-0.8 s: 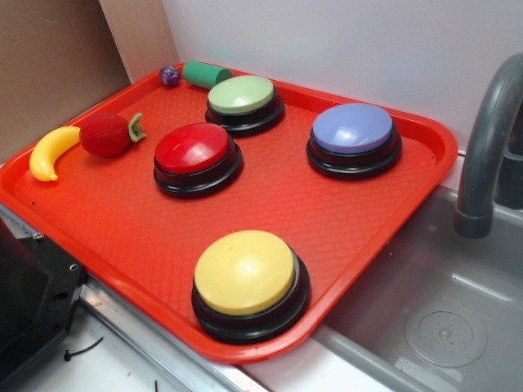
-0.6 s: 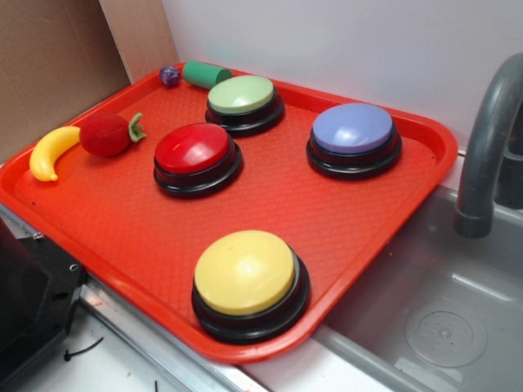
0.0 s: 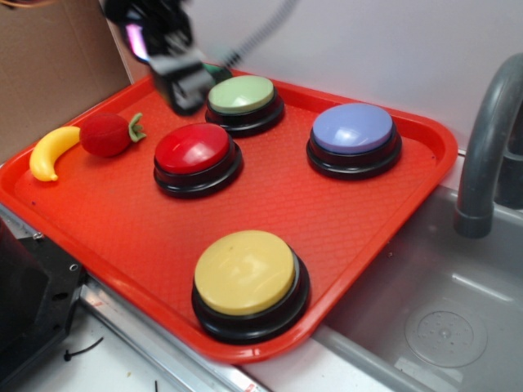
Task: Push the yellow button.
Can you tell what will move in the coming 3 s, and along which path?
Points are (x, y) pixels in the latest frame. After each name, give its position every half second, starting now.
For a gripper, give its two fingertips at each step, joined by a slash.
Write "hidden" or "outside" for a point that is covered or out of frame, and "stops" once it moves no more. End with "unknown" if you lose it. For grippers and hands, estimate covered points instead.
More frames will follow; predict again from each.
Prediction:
robot's right gripper: (174, 76)/(203, 118) (322, 243)/(311, 328) (288, 265)/(279, 349) (257, 229)/(258, 302) (268, 255)/(268, 323) (228, 214)/(228, 279) (212, 183)/(215, 244)

